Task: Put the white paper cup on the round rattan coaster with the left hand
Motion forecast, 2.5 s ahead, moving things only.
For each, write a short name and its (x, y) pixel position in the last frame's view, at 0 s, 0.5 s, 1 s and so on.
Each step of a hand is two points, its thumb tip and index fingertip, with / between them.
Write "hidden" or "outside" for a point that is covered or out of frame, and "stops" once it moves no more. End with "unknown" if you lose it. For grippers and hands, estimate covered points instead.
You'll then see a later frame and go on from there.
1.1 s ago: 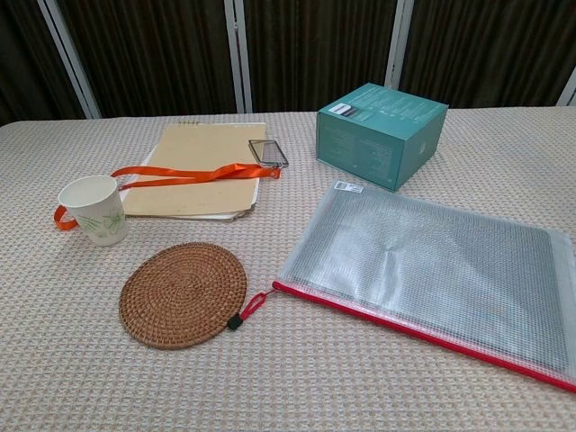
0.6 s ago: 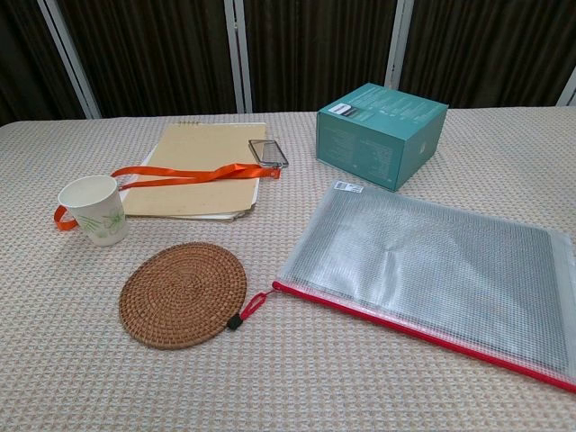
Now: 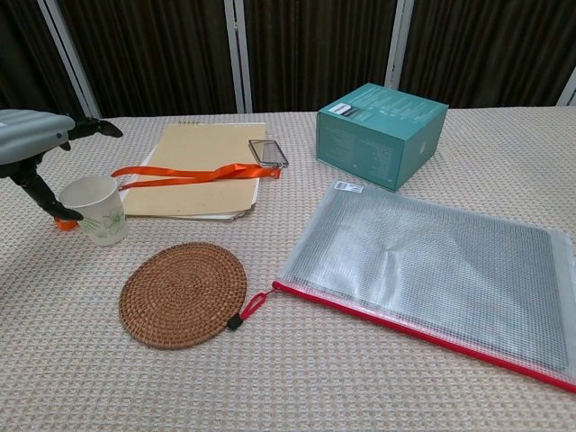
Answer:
white paper cup: (95, 210) (96, 209) (105, 199) (151, 238) (176, 260) (176, 260)
left robot hand: (82, 218)/(121, 135) (95, 229)/(120, 185) (104, 220)/(124, 171) (146, 265)/(182, 206) (163, 293)/(212, 220) (64, 228)/(111, 111)

